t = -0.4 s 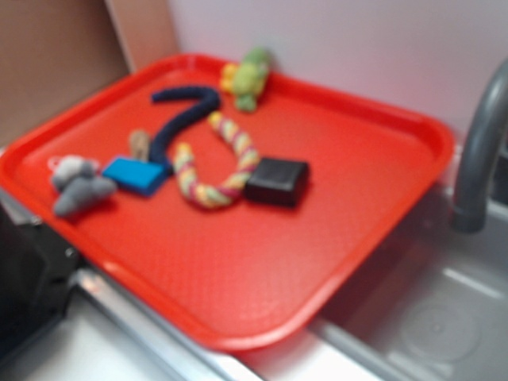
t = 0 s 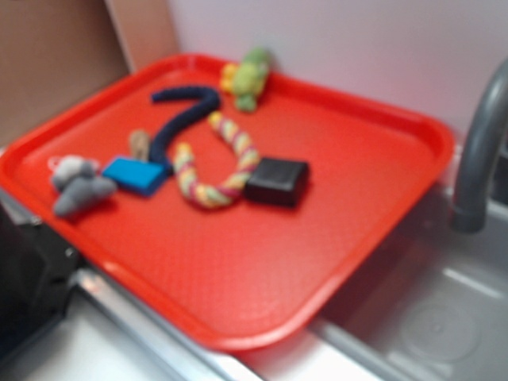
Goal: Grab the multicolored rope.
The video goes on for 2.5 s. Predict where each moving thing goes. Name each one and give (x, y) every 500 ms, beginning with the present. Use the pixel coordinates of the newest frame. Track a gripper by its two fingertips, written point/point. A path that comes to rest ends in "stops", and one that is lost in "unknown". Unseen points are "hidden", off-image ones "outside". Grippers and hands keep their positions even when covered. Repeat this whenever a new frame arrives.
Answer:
multicolored rope: (217, 165) (217, 165) (217, 165) (197, 156) (163, 140) (128, 124)
blue block: (135, 175) (135, 175) (135, 176) (132, 177) (129, 178) (125, 180)
black robot gripper: outside outside (202, 218)/(203, 172) (188, 225)/(190, 179) (165, 189)/(163, 156) (142, 153)/(136, 133)

